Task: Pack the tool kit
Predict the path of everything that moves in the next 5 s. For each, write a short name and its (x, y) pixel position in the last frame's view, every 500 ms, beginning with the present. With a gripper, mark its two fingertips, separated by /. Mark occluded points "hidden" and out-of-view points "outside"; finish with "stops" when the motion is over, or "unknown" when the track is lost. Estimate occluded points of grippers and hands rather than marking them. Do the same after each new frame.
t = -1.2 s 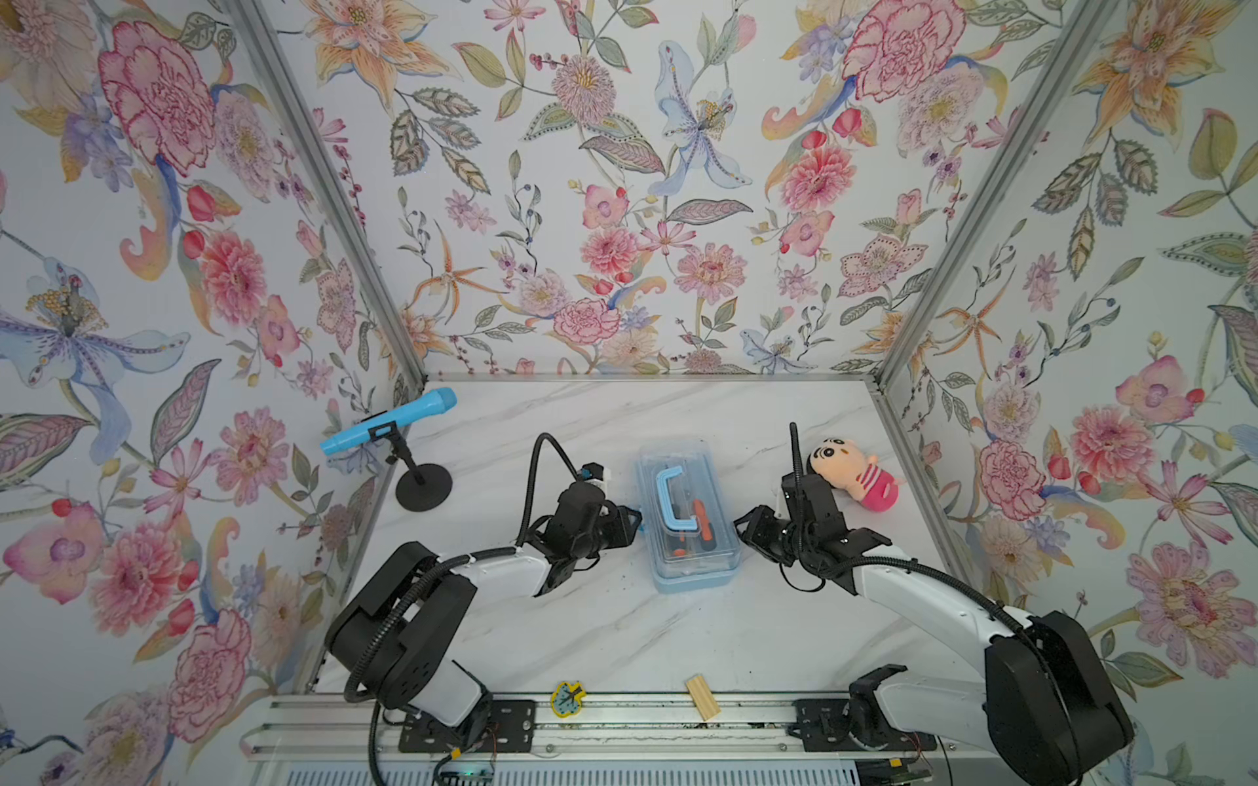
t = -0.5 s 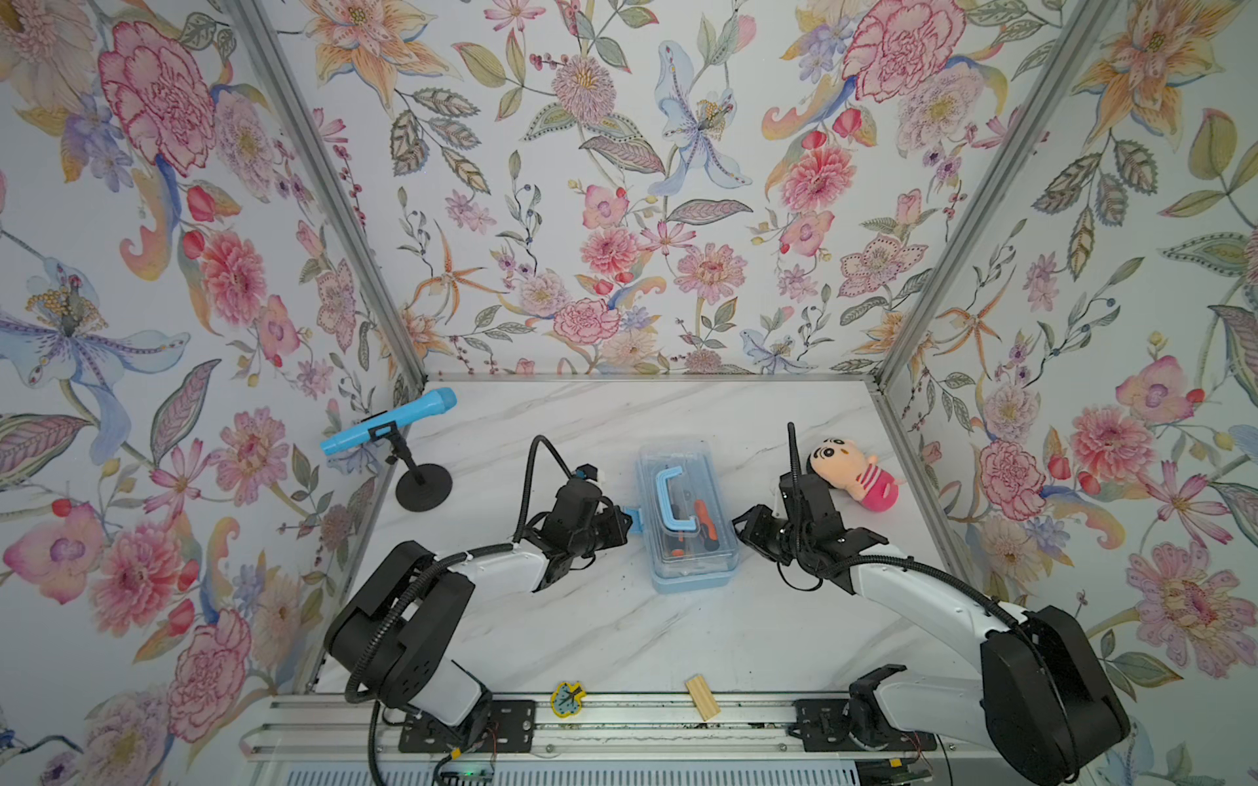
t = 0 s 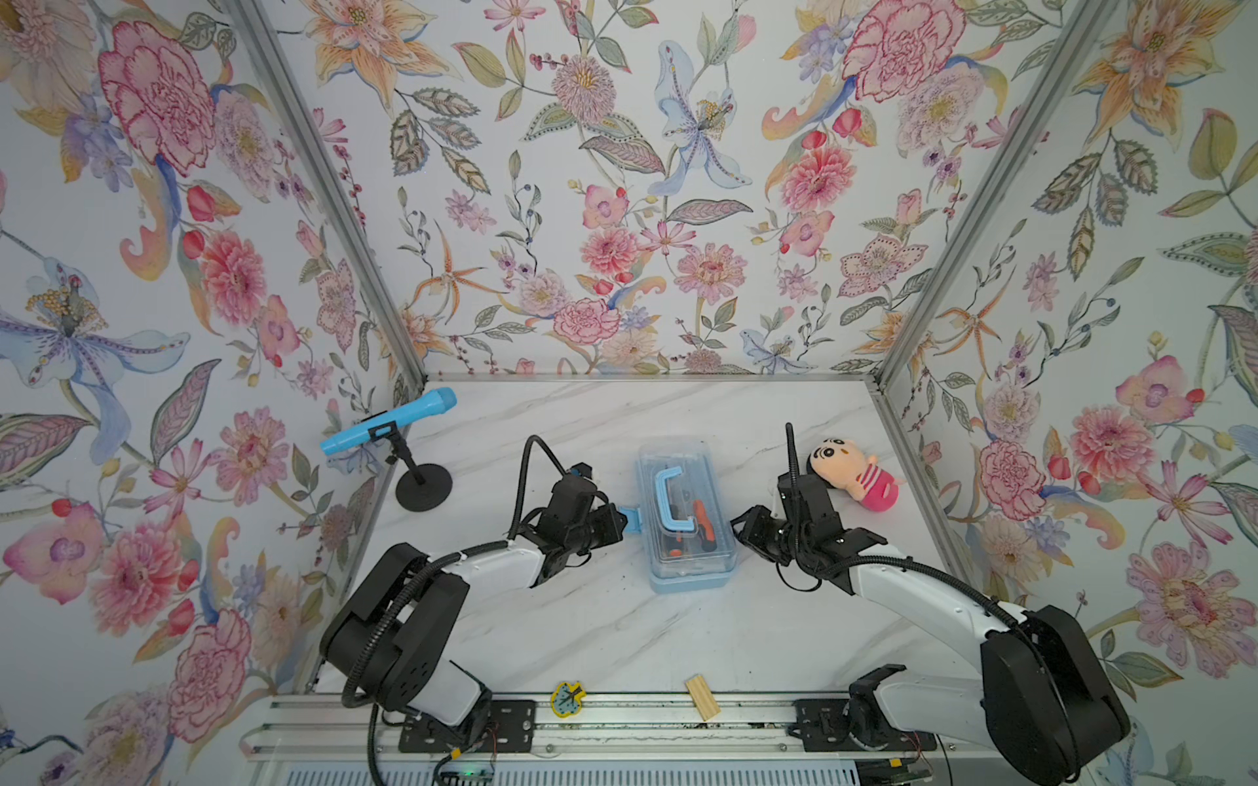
robot's left gripper: (621, 521)/(626, 519) (619, 517)/(624, 515) (623, 508)/(632, 504) (629, 501)/(638, 498) (631, 512)/(639, 509) (636, 517)/(643, 514) (638, 515)/(643, 512) (632, 509)/(637, 505) (585, 434)/(629, 425) (502, 477)/(555, 479) (440, 494)/(494, 486)
robot's right gripper: (729, 522)/(740, 530) (729, 522)/(740, 529) (728, 521)/(739, 528) (727, 519)/(738, 526) (726, 516)/(736, 523) (724, 511)/(733, 517) (720, 502)/(728, 508) (713, 496)/(721, 502) (741, 456)/(779, 471) (770, 496)/(822, 492) (817, 483)/(869, 490)

